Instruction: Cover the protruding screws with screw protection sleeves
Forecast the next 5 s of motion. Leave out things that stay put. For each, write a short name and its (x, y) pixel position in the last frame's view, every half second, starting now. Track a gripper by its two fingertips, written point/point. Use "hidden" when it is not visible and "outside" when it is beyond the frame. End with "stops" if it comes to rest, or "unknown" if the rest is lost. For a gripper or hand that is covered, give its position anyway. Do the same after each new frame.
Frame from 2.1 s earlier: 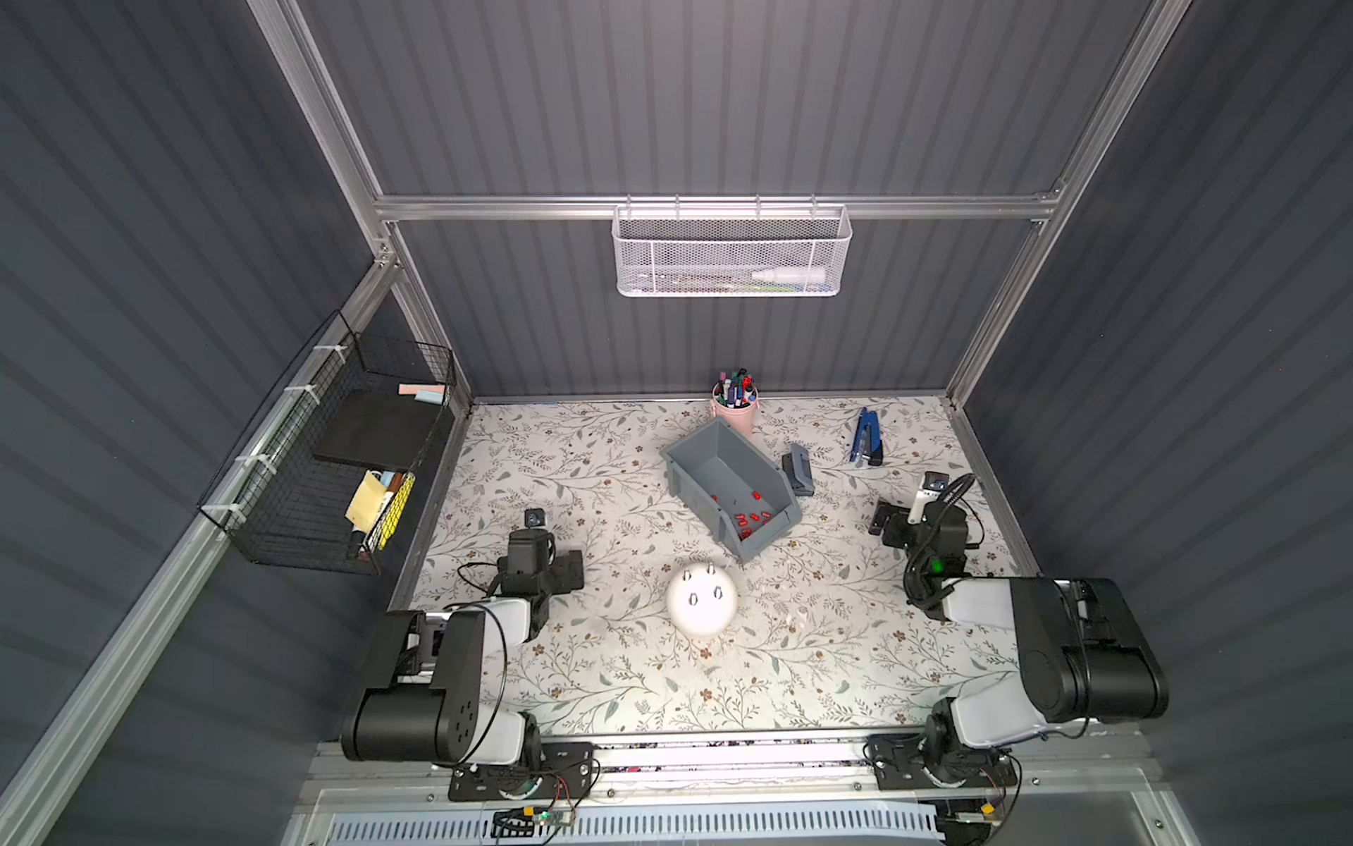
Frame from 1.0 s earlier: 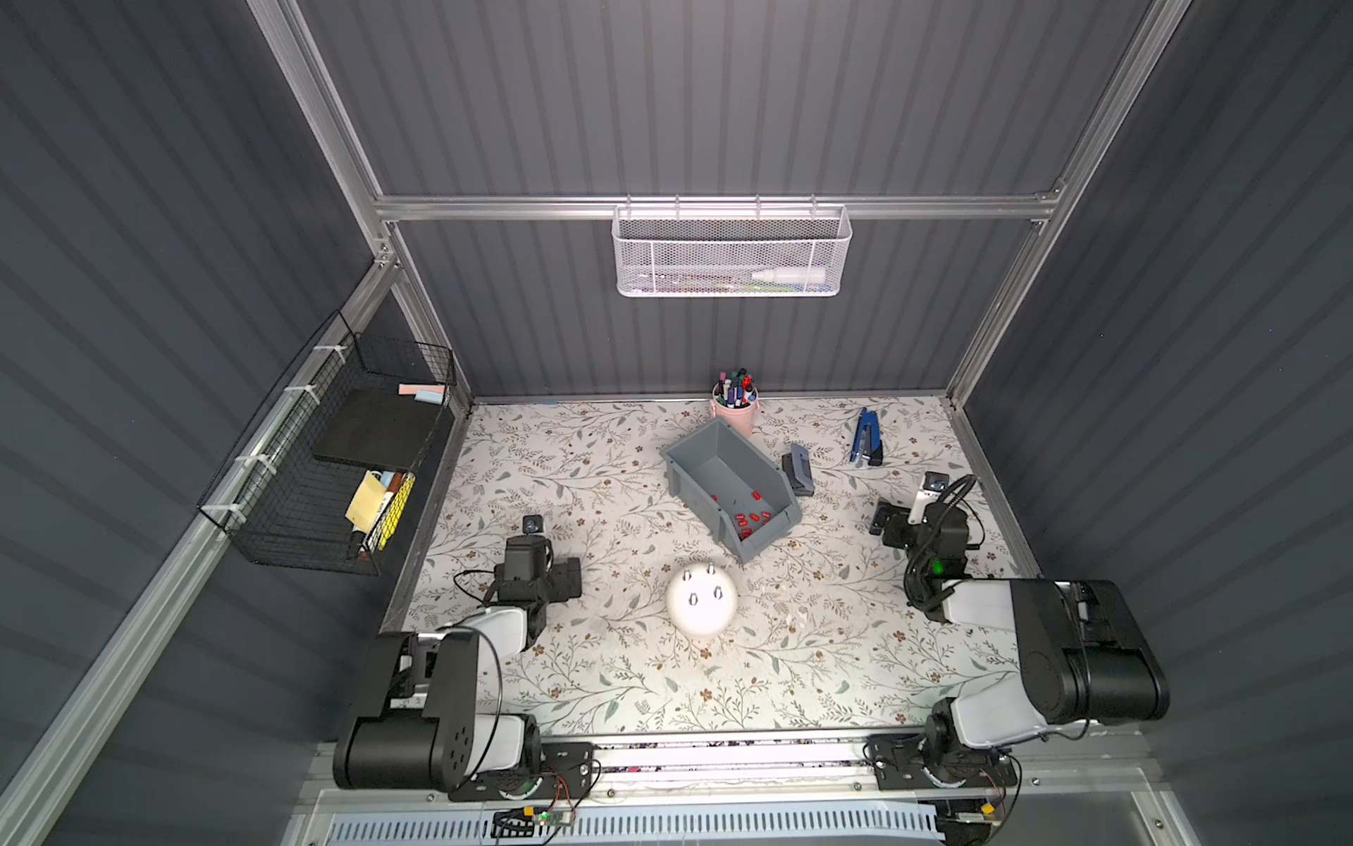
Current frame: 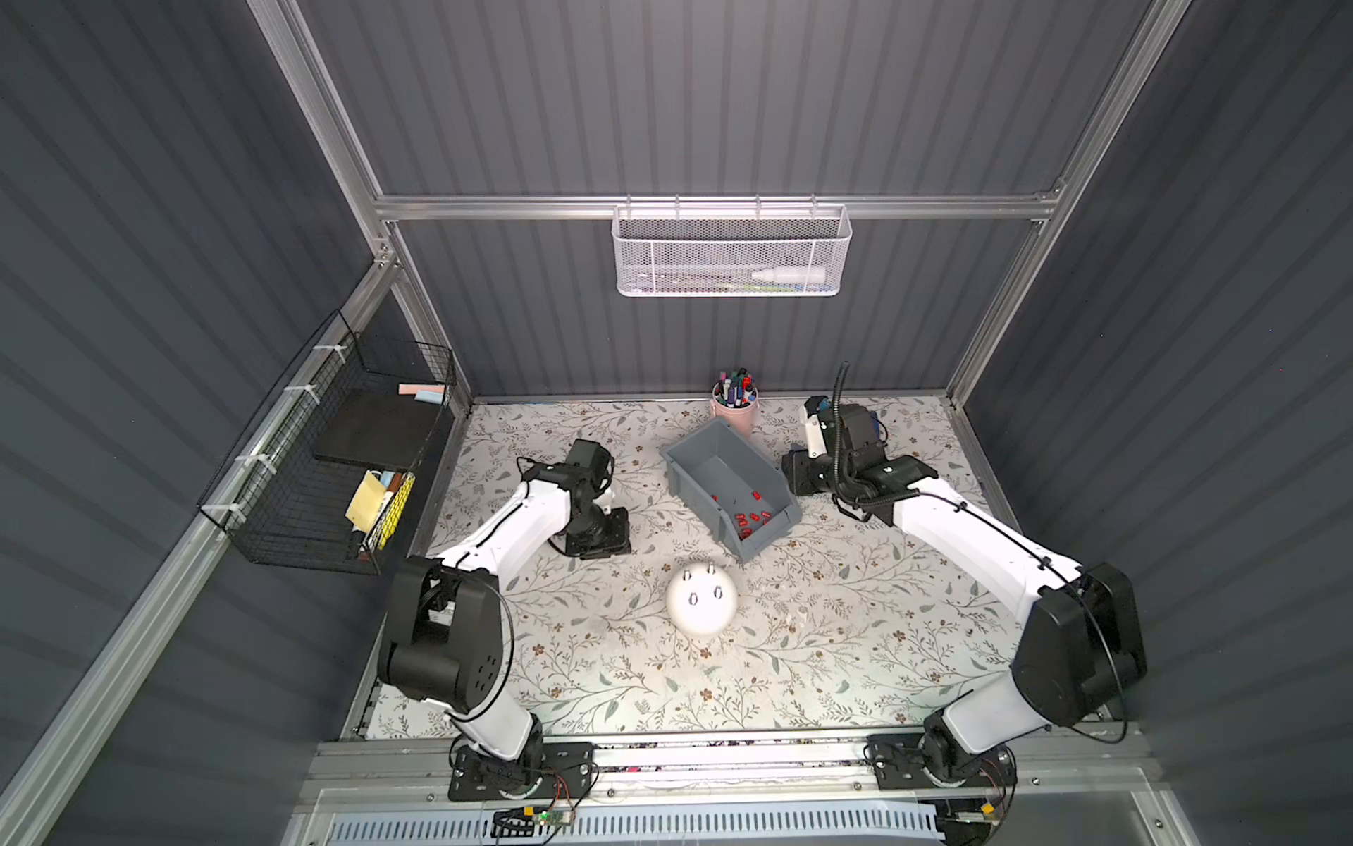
red screw sleeve: (757, 495) (757, 495) (757, 495) hidden hidden (731, 512) stops
robot's left gripper: (611, 554)/(630, 550) (643, 513)/(666, 508) (668, 508)/(693, 503) (683, 505)/(709, 500) (683, 507)/(710, 502) (686, 530)/(714, 524) (669, 526)/(702, 521) (647, 519)/(685, 519) (619, 544)/(662, 551) stops
robot's right gripper: (783, 466)/(803, 464) (769, 456)/(785, 458) (762, 484)/(774, 486) (745, 486)/(756, 487) (731, 516)/(740, 516) (728, 520)/(739, 519) (734, 495)/(740, 494) stops

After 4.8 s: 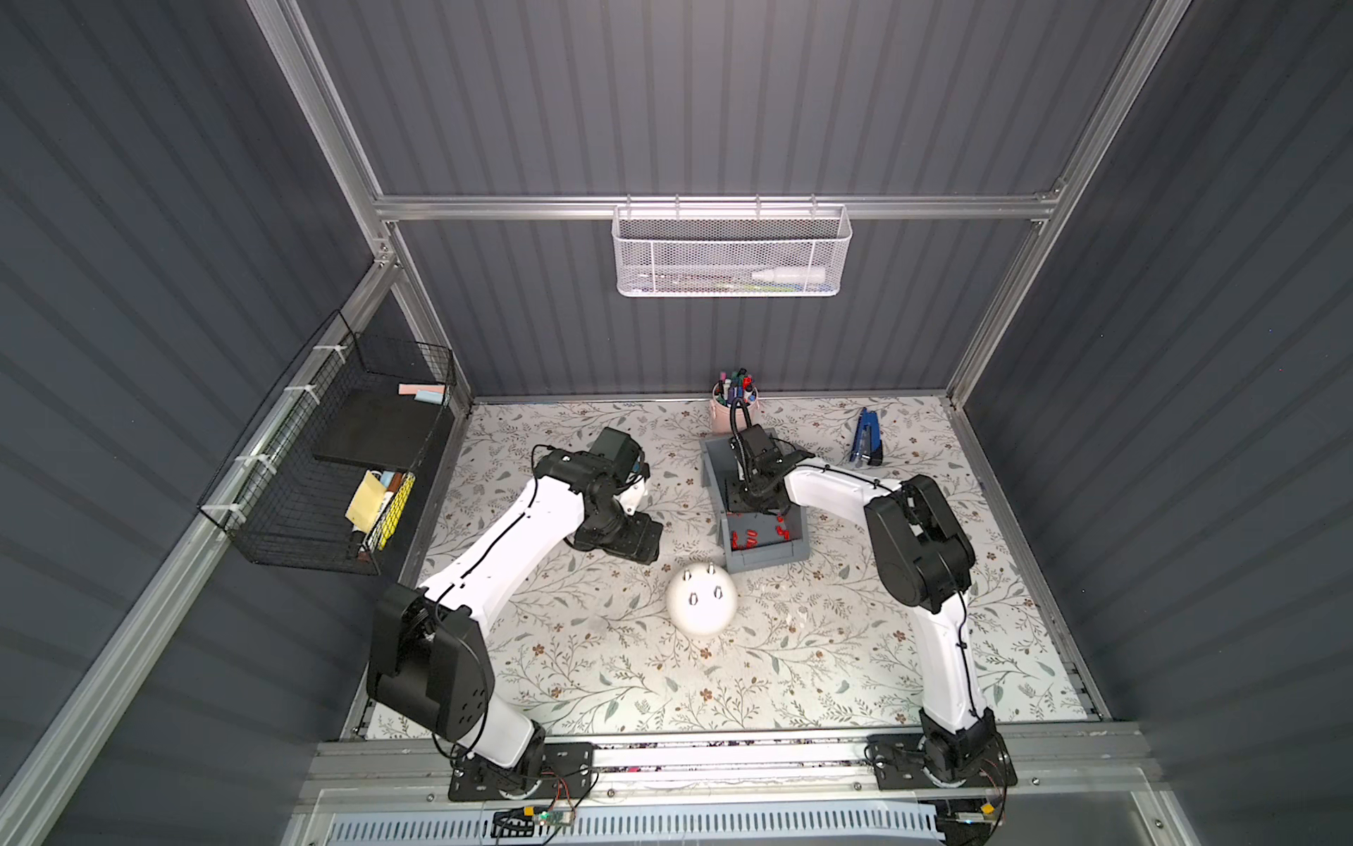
red screw sleeve: (731, 512) (731, 512) hidden hidden hidden hidden (723, 482) (714, 485) (707, 497) stops
robot's left gripper: (610, 545)/(655, 557) (609, 545)/(655, 557) (609, 545)/(655, 558) (609, 546)/(656, 559) (610, 548)/(657, 560) (611, 547)/(657, 560) (667, 533)/(694, 544) (706, 519)/(711, 524) (707, 506)/(712, 513) stops
robot's right gripper: (734, 501)/(741, 501) (737, 505)/(748, 505) (741, 513)/(756, 512) (744, 515)/(754, 514) (747, 514)/(753, 513) (751, 499)/(751, 498) (732, 478)/(732, 478) (701, 476)/(701, 476) stops

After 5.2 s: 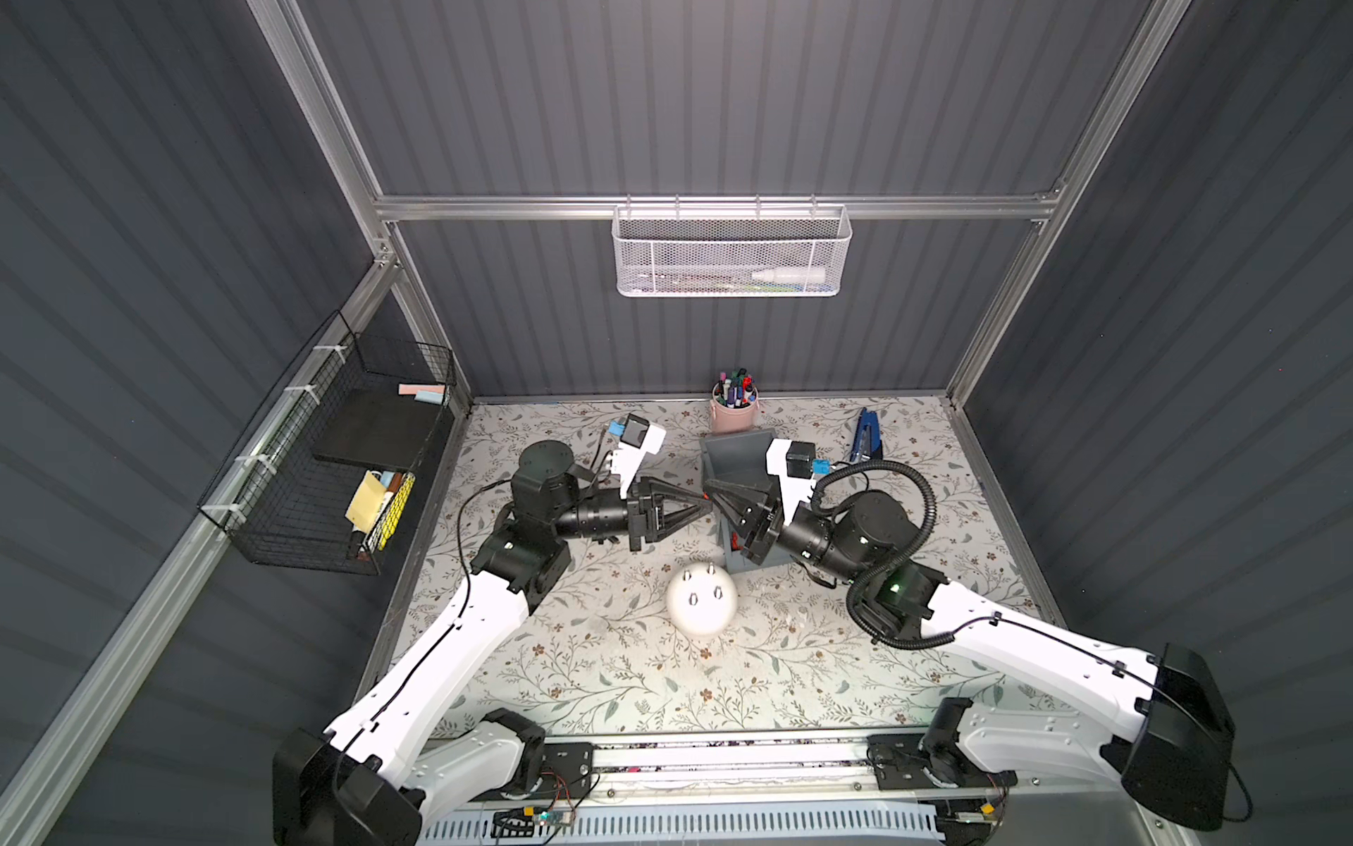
red screw sleeve: (708, 499) (704, 512) (698, 530) (682, 573) (675, 596) (676, 596) (676, 596) (676, 596) (683, 592) hidden hidden
robot's left gripper: (708, 501)/(709, 505) (708, 502)/(709, 504) (697, 536)/(698, 537) (671, 593)/(671, 596) (671, 600)/(671, 603) (672, 600)/(672, 604) (672, 601)/(673, 604) (673, 601)/(674, 604) (665, 573)/(672, 627) (622, 546)/(654, 605) (613, 537)/(649, 593)
robot's right gripper: (705, 485)/(705, 485) (704, 486)/(705, 486) (706, 501)/(720, 477) (707, 537)/(708, 515) (689, 581)/(688, 564) (681, 595)/(679, 582) (681, 596)/(680, 587) (679, 593)/(679, 591) (679, 587)/(679, 587) (703, 553)/(703, 553) (710, 549)/(710, 549)

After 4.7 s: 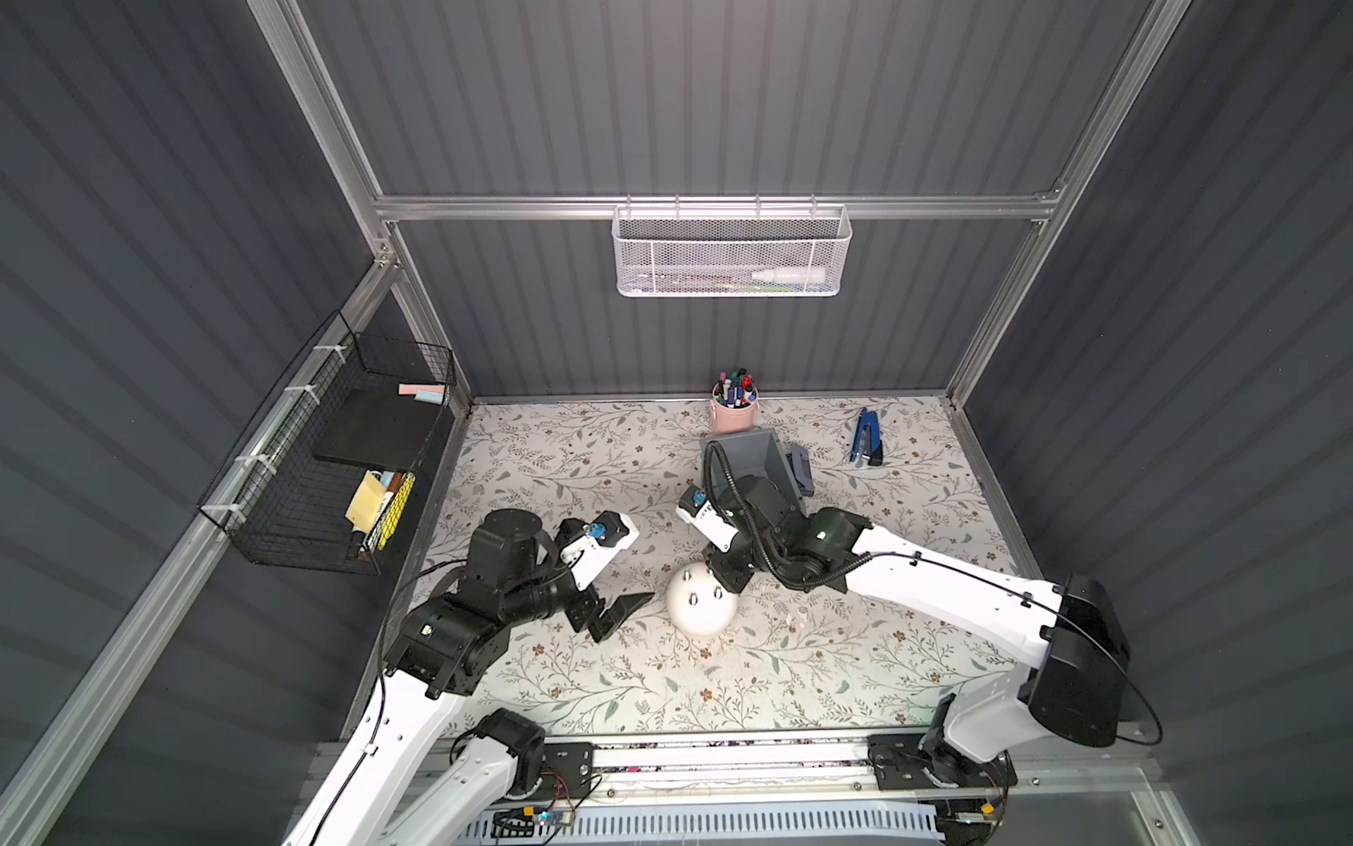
robot's right gripper: (706, 552)/(706, 552) (710, 551)/(710, 551) (711, 556)/(711, 556) (712, 557)/(712, 557) (712, 558)/(712, 558) (711, 560)/(713, 558) (708, 567)/(717, 557) (711, 555)/(711, 555) (711, 564)/(715, 561) (763, 511)/(773, 509) (740, 520)/(750, 518)

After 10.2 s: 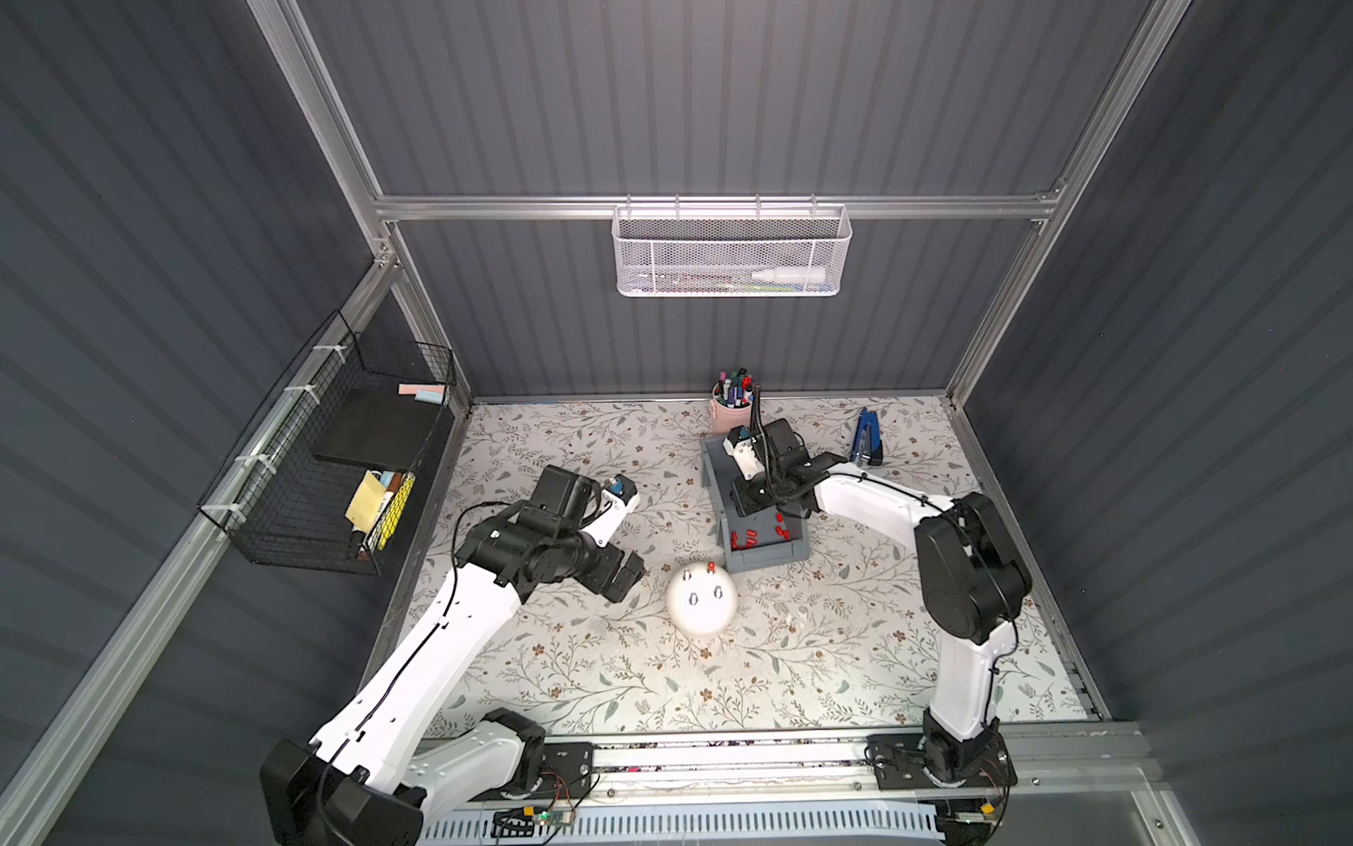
red screw sleeve: hidden hidden (704, 514) (683, 527) (679, 531) (683, 522) (683, 522) (685, 522) (668, 567) (664, 591) (666, 594)
robot's left gripper: (593, 541)/(641, 573) (625, 541)/(667, 570) (672, 550)/(687, 578) (675, 538)/(685, 560) (674, 511)/(682, 532) (682, 517)/(686, 534) (684, 523)/(685, 528) (682, 527)/(683, 529) (666, 570)/(667, 573) (662, 597)/(663, 600) (663, 599)/(663, 602)
robot's right gripper: (733, 497)/(733, 496) (741, 490)/(742, 490) (695, 506)/(695, 505) (684, 516)/(684, 515) (675, 519)/(675, 518) (680, 514)/(680, 513) (679, 515)/(679, 514) (678, 522)/(682, 504) (693, 524)/(697, 498) (679, 575)/(678, 556) (666, 598)/(664, 586)

